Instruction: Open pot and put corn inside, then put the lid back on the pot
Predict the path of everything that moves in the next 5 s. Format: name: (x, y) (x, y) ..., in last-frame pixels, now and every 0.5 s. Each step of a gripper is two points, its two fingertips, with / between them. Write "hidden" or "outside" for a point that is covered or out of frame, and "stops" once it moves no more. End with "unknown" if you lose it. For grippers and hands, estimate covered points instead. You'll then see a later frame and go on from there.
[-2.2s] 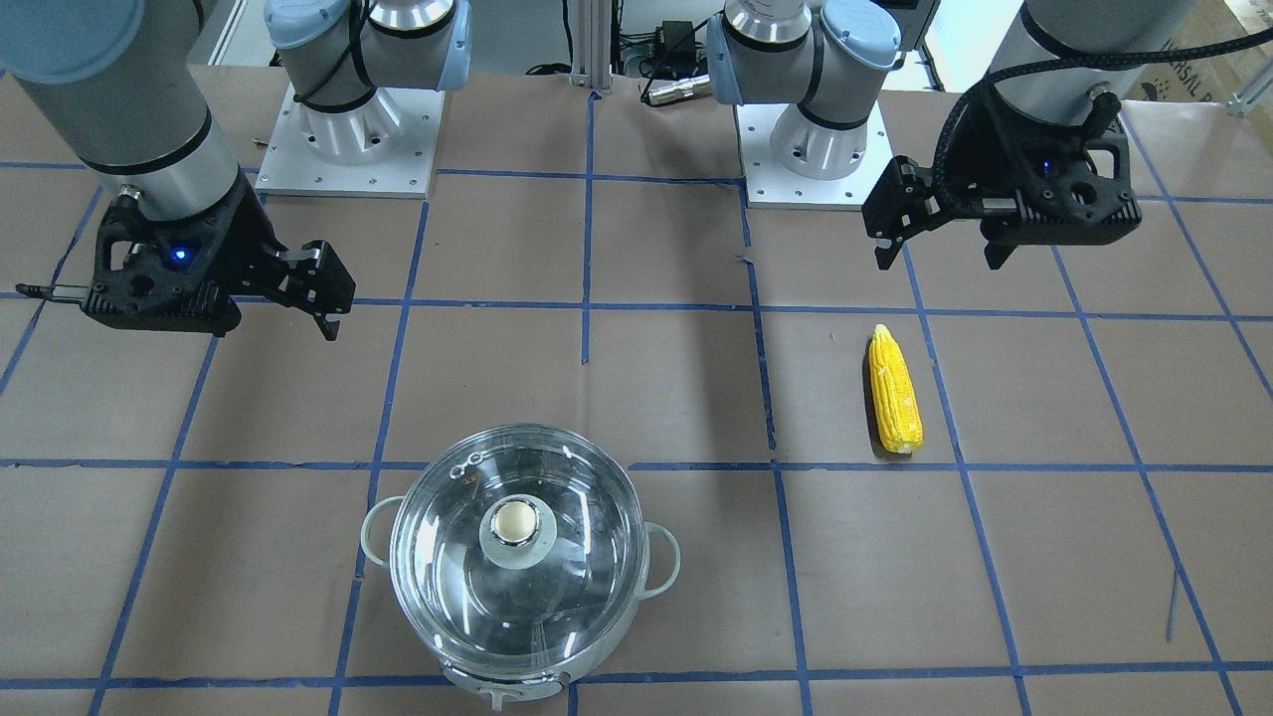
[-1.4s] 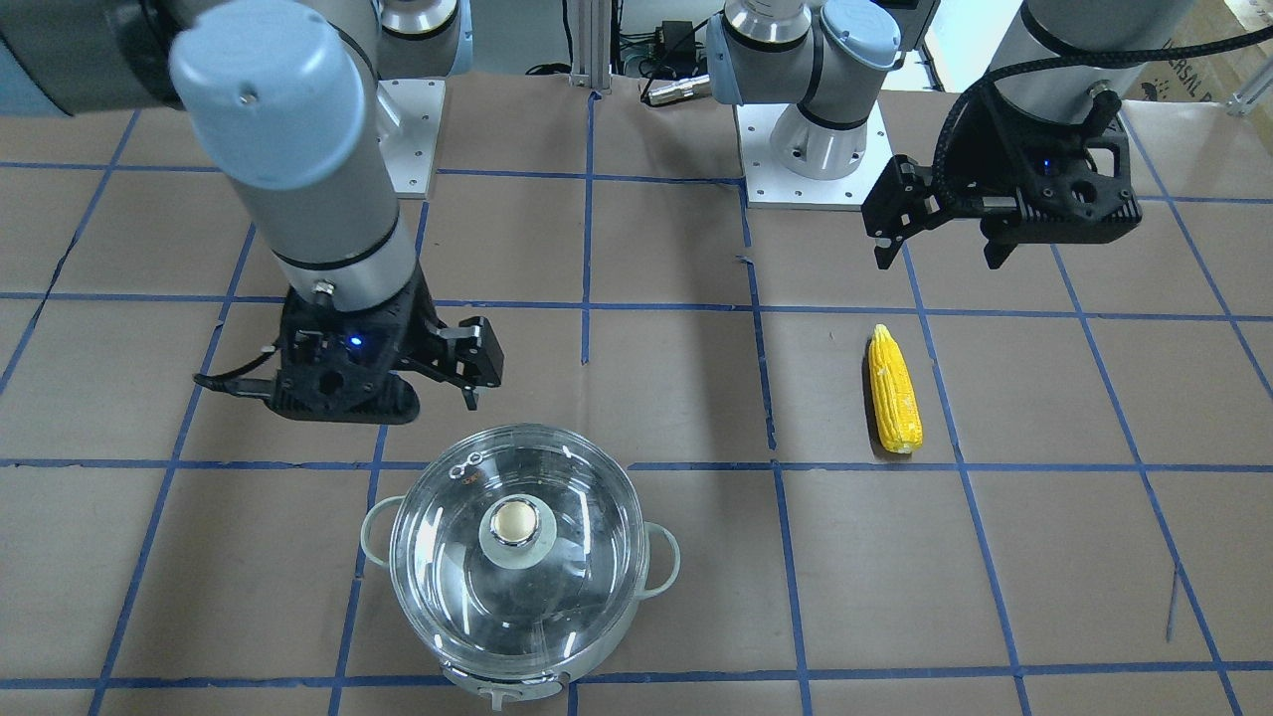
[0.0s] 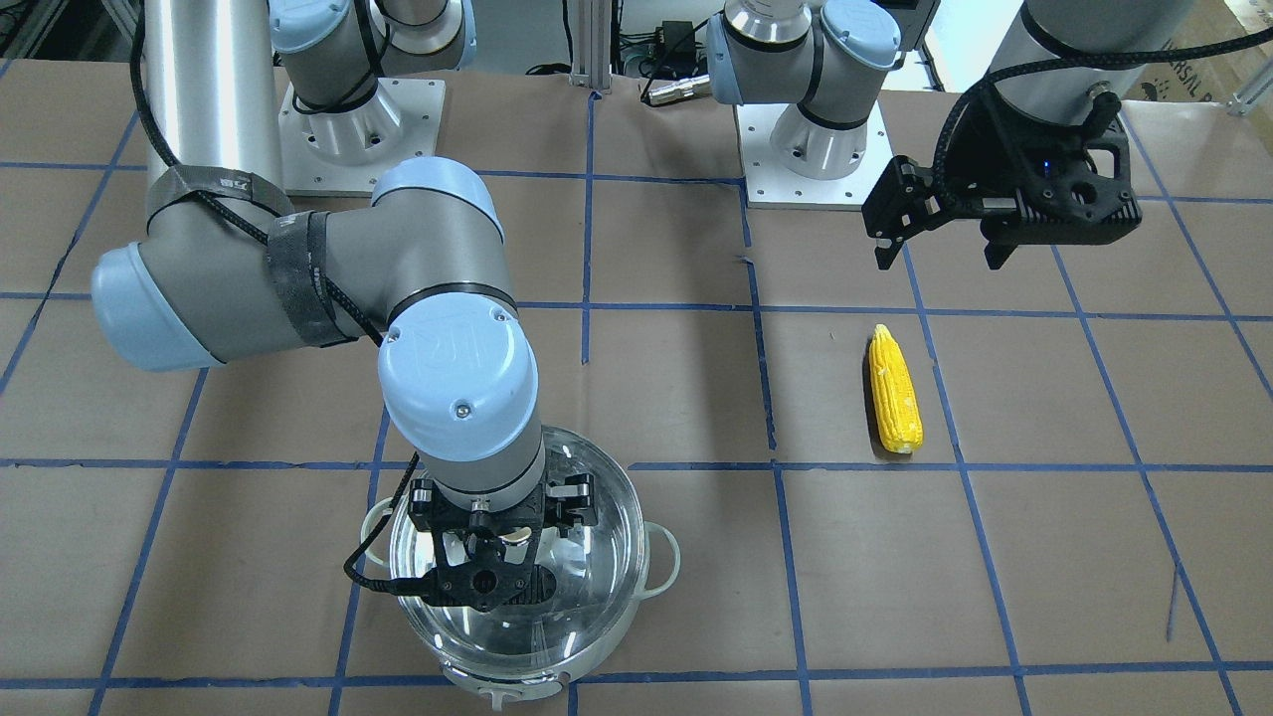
glass pot lid: (517, 545) (509, 532) (501, 519) (455, 476) (380, 408) (304, 341) (272, 347) (262, 358) (258, 362) (257, 364) (237, 367)
yellow corn cob: (895, 390) (895, 390) (895, 390) (895, 390) (895, 390) (895, 390) (895, 390) (898, 390) (895, 400) (879, 426) (758, 486)
robot's left gripper: (984, 262)/(884, 263) (984, 263)/(884, 263) (985, 262)/(884, 262) (986, 263)/(886, 264) (1001, 304)/(915, 300) (968, 381)/(896, 374) (927, 407)/(862, 400) (923, 407)/(863, 401) (915, 412)/(885, 410) (894, 443)/(871, 441) (795, 509)/(769, 506)
robot's right gripper: (563, 528)/(470, 531) (549, 526)/(484, 527) (537, 513)/(486, 514) (487, 450)/(431, 452) (380, 359)/(321, 362) (323, 309)/(266, 310) (292, 325)/(235, 326) (286, 332)/(229, 333) (280, 337)/(222, 337) stops

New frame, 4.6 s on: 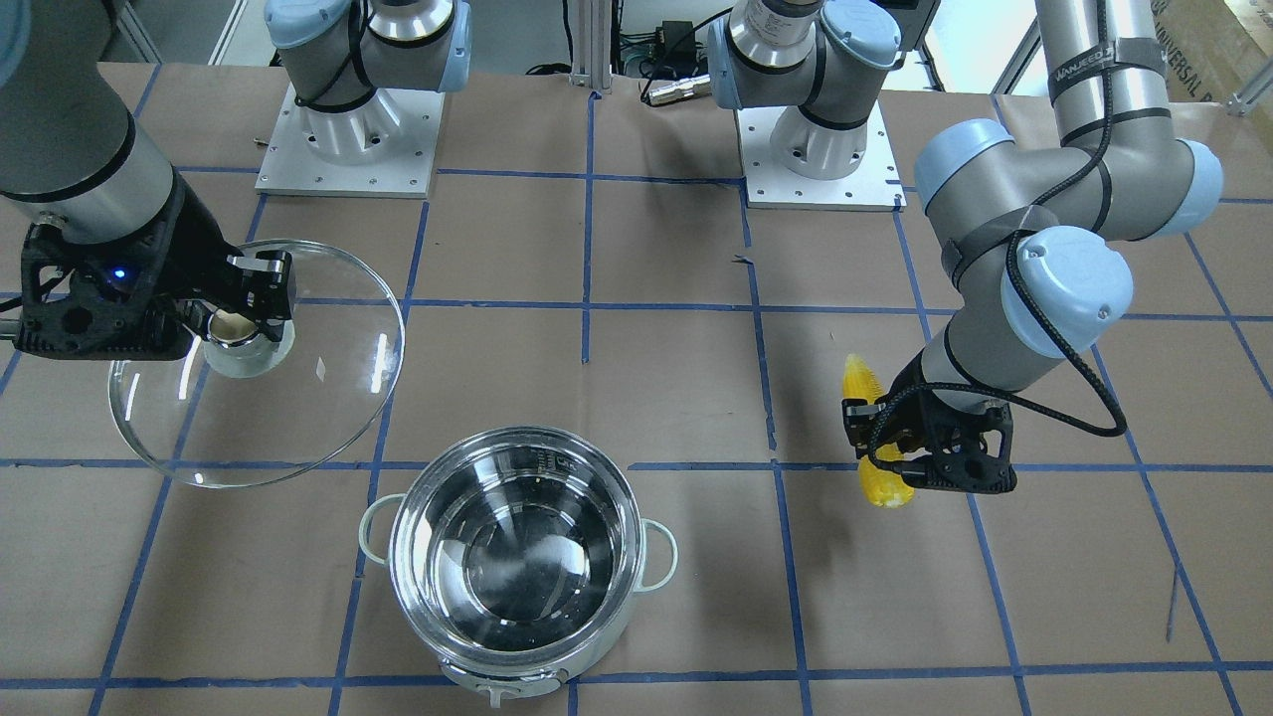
glass pot lid: (257, 364) (231, 368) (211, 370) (209, 370) (209, 370) (222, 376) (335, 426) (447, 475) (489, 503) (498, 520) (507, 536)
yellow corn cob: (875, 432) (725, 501) (586, 556) (517, 563) (527, 561) (536, 559) stops
robot's left gripper: (881, 454)/(858, 452) (757, 523)/(729, 521) (600, 583)/(574, 581) (550, 572)/(525, 570) (599, 559)/(519, 553) (644, 543)/(550, 538) (800, 460)/(697, 452) (942, 317)/(840, 311) (964, 245)/(863, 238) (982, 254)/(875, 246) (977, 230)/(871, 223)
robot's right gripper: (279, 337)/(221, 337) (261, 340)/(204, 341) (230, 345)/(173, 345) (228, 345)/(170, 346) (229, 345)/(172, 346) (234, 343)/(176, 343) (341, 370)/(281, 372) (491, 436)/(435, 447) (515, 482)/(463, 494) (527, 509)/(476, 522) (532, 515)/(481, 528)

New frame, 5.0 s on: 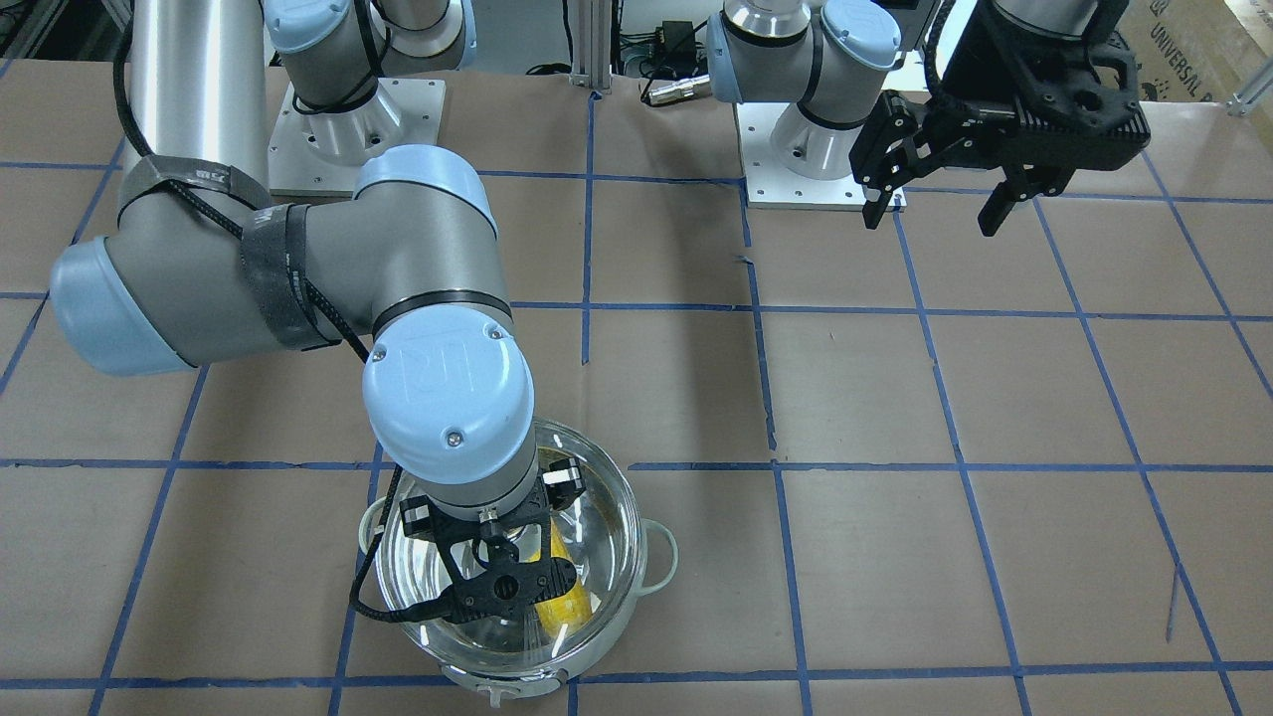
robot's right gripper: (532, 515)/(481, 528) (538, 515)/(488, 528) (538, 516)/(488, 529) (537, 516)/(487, 529) (537, 520)/(487, 533) (547, 537)/(487, 553) (536, 524)/(463, 542) (359, 424)/(271, 439) (270, 340)/(159, 349) (317, 324)/(209, 332) (359, 317)/(255, 324)

